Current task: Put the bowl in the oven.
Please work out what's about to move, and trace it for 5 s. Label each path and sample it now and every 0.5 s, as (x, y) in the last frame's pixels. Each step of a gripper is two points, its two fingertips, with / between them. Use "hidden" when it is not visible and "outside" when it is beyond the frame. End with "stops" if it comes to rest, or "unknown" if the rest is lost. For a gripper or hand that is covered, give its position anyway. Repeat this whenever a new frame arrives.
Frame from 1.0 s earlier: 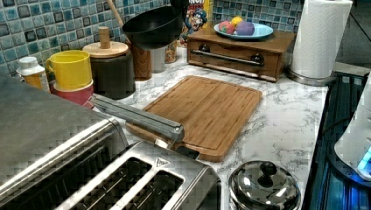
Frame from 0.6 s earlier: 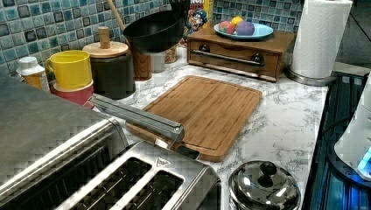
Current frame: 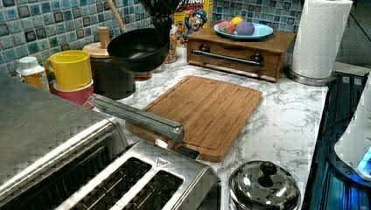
black bowl: (139, 50) (129, 77) (125, 97) (105, 96) (98, 103) (93, 121) (83, 128) hidden hidden hidden hidden
robot gripper: (162, 39)/(165, 41) (152, 64)/(156, 65) (145, 85)/(149, 85) (129, 84)/(133, 85) (123, 92)/(127, 93) (117, 111)/(120, 111) (102, 120)/(106, 121) (90, 123)/(94, 125) (72, 123)/(92, 129) (59, 115)/(92, 126) (59, 110)/(91, 121)

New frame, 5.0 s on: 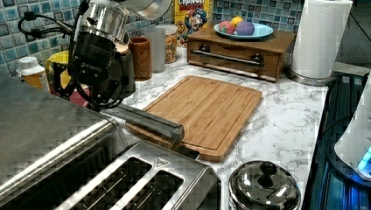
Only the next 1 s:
robot gripper: (59, 110)/(91, 121) (64, 102)/(92, 111) (70, 88)/(96, 96)

